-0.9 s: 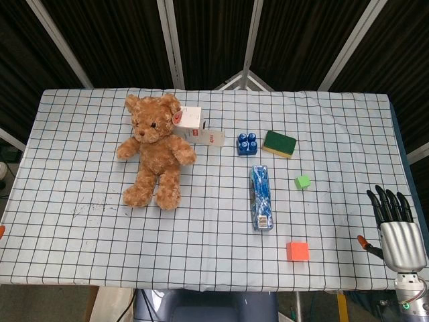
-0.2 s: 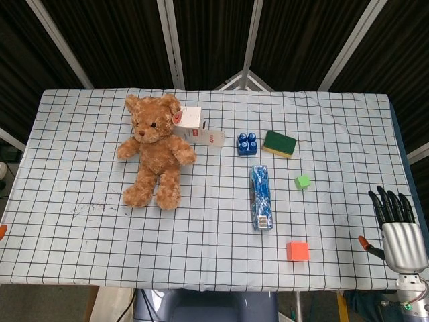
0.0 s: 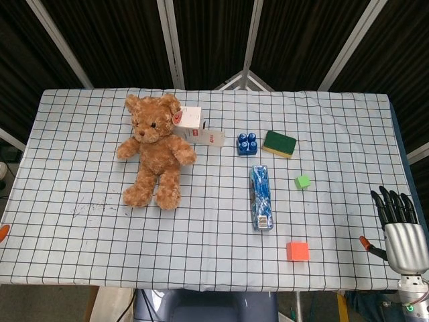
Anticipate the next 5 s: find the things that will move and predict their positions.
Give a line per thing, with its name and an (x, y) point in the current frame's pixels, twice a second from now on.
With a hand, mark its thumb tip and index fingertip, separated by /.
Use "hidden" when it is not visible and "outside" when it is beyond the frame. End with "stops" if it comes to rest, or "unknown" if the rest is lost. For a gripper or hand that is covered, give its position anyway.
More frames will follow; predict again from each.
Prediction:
left robot hand: (8, 225)/(0, 180) (25, 211)/(0, 171) (80, 180)/(70, 150) (117, 176)/(108, 149) (125, 166)/(114, 143) (132, 158)/(123, 140) (131, 159)/(124, 142) (128, 156)/(124, 144) stops

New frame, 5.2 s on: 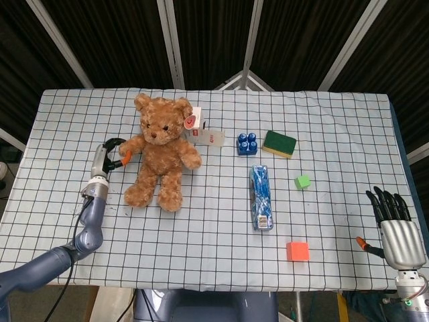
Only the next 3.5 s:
left robot hand: (129, 152)/(126, 141) (125, 156)/(123, 146) (130, 153)/(126, 142) (130, 153)/(127, 142) (129, 156)/(126, 146) (131, 159)/(127, 144) (143, 168)/(125, 131) (74, 193)/(56, 156)

